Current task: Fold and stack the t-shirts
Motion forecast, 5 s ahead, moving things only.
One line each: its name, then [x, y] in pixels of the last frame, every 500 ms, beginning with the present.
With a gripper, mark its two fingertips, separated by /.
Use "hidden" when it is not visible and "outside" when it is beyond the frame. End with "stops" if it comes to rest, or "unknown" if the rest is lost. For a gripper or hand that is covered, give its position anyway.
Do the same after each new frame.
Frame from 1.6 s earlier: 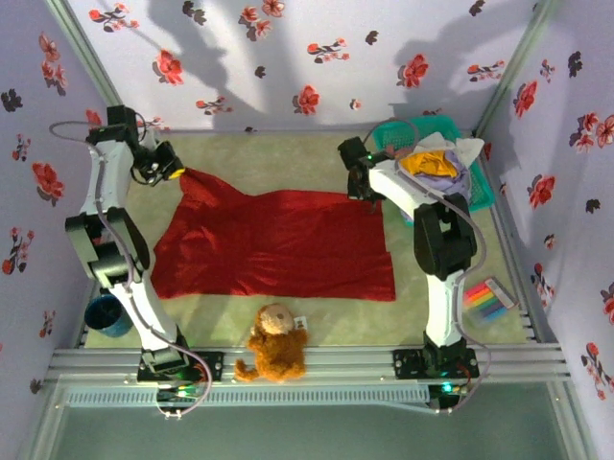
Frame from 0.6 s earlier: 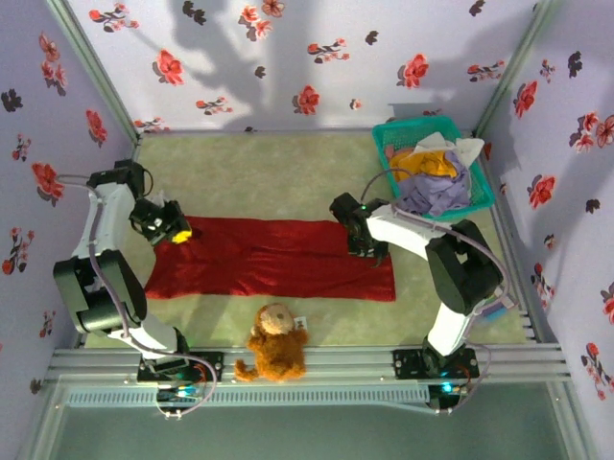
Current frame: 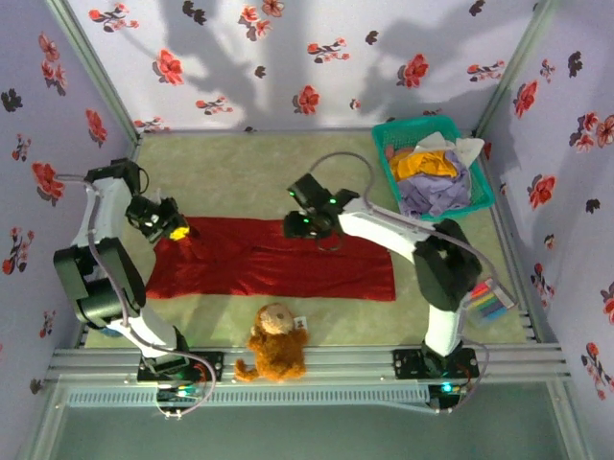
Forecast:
robot's left gripper: [186, 233]/[186, 233] [183, 229]/[183, 228] [182, 227]/[183, 227] [182, 227]/[183, 227] [182, 227]/[182, 227] [181, 235]/[181, 235] [182, 278]/[183, 277] [165, 273]/[178, 261] [159, 218]/[167, 210] [171, 223]/[177, 216] [167, 226]/[174, 220]
robot's right gripper: [290, 232]/[307, 232] [220, 244]/[235, 239] [216, 257]/[226, 251] [216, 264]/[227, 257] [224, 258]/[224, 258] [232, 255]/[232, 255] [248, 274]/[249, 274] [250, 272]/[265, 267] [286, 231]/[301, 230] [307, 232]/[323, 233] [312, 233]/[327, 235]

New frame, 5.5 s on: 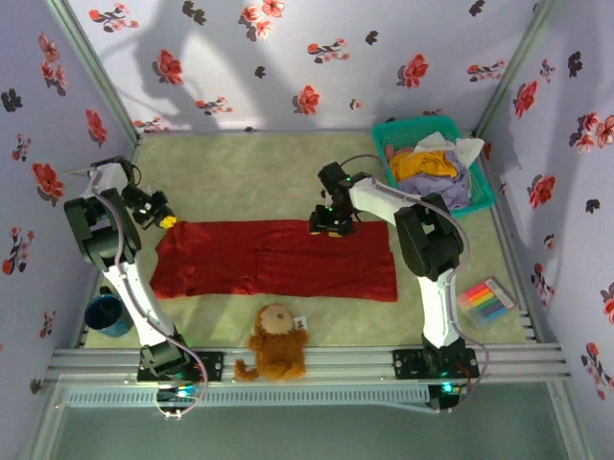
red t-shirt: [274, 259] [274, 258] [275, 258] [278, 257] [284, 244] [285, 237] [284, 236] [286, 231] [289, 225] stops
robot's left gripper: [173, 224]/[173, 223] [164, 220]/[166, 218] [172, 220]/[173, 219] [198, 241]/[198, 240] [206, 206]/[206, 205] [214, 148]/[217, 145] [220, 202]/[220, 201] [235, 176]/[236, 176] [235, 160]/[236, 159] [231, 194]/[231, 194] [243, 183]/[243, 182]
robot's right gripper: [316, 232]/[331, 234] [317, 232]/[332, 235] [318, 232]/[334, 235] [321, 231]/[336, 234] [325, 230]/[341, 233] [320, 230]/[337, 233] [299, 243]/[315, 244] [284, 248]/[300, 250] [295, 234]/[308, 235] [315, 258]/[315, 258] [295, 268]/[296, 268]

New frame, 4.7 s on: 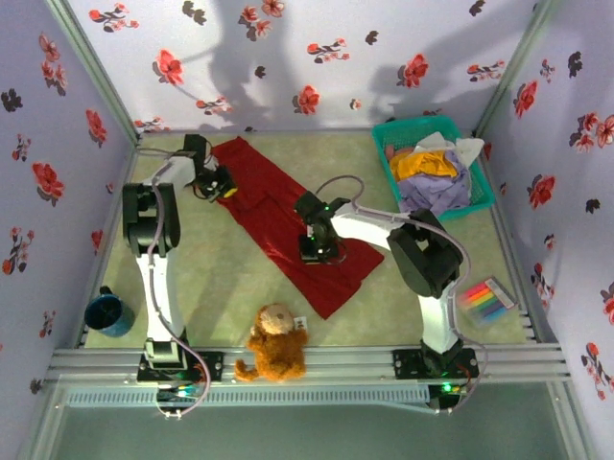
red t-shirt: [287, 226] [294, 223] [293, 222] [293, 221] [303, 222] [322, 224] [329, 226] stops
robot's left gripper: [234, 192]/[235, 192] [251, 176]/[252, 176] [238, 148]/[240, 146] [227, 176]/[229, 173] [224, 185]/[226, 182] [227, 184]/[229, 181] [249, 204]/[254, 200] [269, 257]/[279, 256] [282, 285]/[292, 284] [287, 295]/[297, 294] [297, 292]/[297, 292]
robot's right gripper: [309, 262]/[310, 262] [295, 263]/[299, 263] [290, 177]/[291, 177] [269, 178]/[269, 178] [294, 175]/[294, 175] [334, 180]/[334, 180] [329, 169]/[341, 176] [361, 254]/[378, 259] [366, 292]/[385, 298] [364, 301]/[383, 307] [373, 304]/[373, 305]

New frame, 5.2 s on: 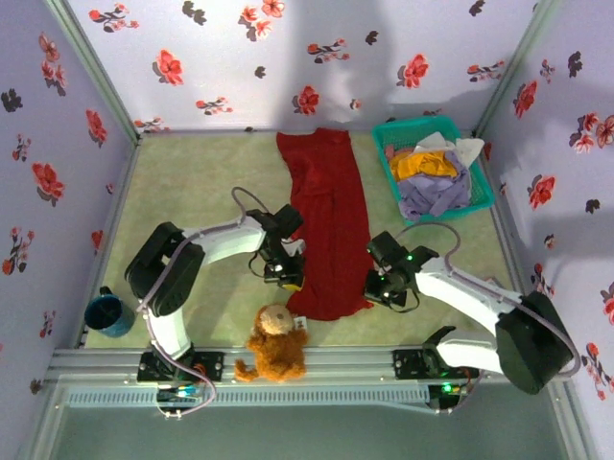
red t-shirt: [329, 225] [327, 210] [325, 193] [325, 189] stops
robot's left gripper: [299, 288]/[299, 288] [300, 262]/[301, 262] [292, 220]/[293, 220] [294, 206]/[294, 206] [281, 199]/[288, 190] [288, 220]/[297, 211] [299, 214]/[299, 213] [290, 179]/[290, 178] [280, 202]/[289, 192] [294, 218]/[302, 212] [294, 192]/[294, 192]
robot's right gripper: [371, 298]/[372, 298] [370, 263]/[370, 263] [367, 217]/[368, 217] [366, 197]/[366, 197] [358, 183]/[373, 188] [357, 201]/[373, 207] [359, 196]/[375, 202] [357, 198]/[372, 205] stops

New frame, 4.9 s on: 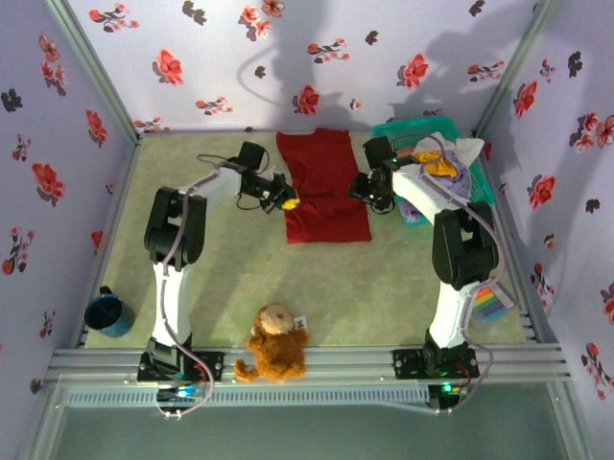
red t-shirt: [325, 188] [319, 184] [319, 184] [319, 184] [319, 184] [316, 194] [309, 215] [303, 232] [302, 215] [301, 200] [301, 192]
robot's left gripper: [297, 202]/[298, 202] [290, 181]/[292, 170] [273, 183]/[280, 172] [272, 221]/[280, 215] [280, 232]/[284, 229] [273, 232]/[273, 232] [265, 256]/[265, 256] [259, 289]/[259, 289] [265, 228]/[265, 228] [259, 189]/[259, 189] [248, 178]/[254, 170]
robot's right gripper: [354, 197]/[369, 204] [344, 197]/[360, 204] [338, 217]/[354, 222] [346, 226]/[362, 231] [346, 230]/[358, 234] [356, 237]/[357, 238] [357, 255]/[357, 255] [350, 283]/[351, 283] [347, 233]/[347, 233] [337, 187]/[337, 187] [326, 150]/[342, 160]

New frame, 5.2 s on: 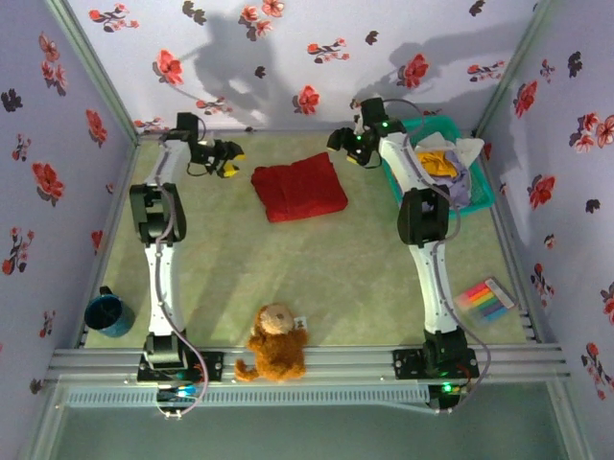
red t-shirt: [300, 189] [300, 189] [300, 189] [299, 192] [299, 193] [298, 194] [296, 195] [291, 195] [279, 194] [267, 193] [244, 192]
robot's left gripper: [238, 169]/[245, 158] [255, 177]/[265, 168] [265, 215]/[276, 209] [261, 212]/[261, 212] [253, 218]/[263, 212] [267, 193]/[279, 189] [275, 206]/[304, 204] [253, 205]/[283, 208] [240, 187]/[271, 190] [252, 204]/[282, 207] [235, 204]/[264, 208]
robot's right gripper: [329, 148]/[346, 158] [310, 172]/[325, 179] [313, 185]/[328, 192] [318, 193]/[333, 200] [317, 191]/[333, 199] [324, 164]/[341, 174] [353, 185]/[369, 196] [354, 183]/[371, 194] [354, 183]/[371, 194] [354, 185]/[371, 197] [355, 188]/[371, 200]

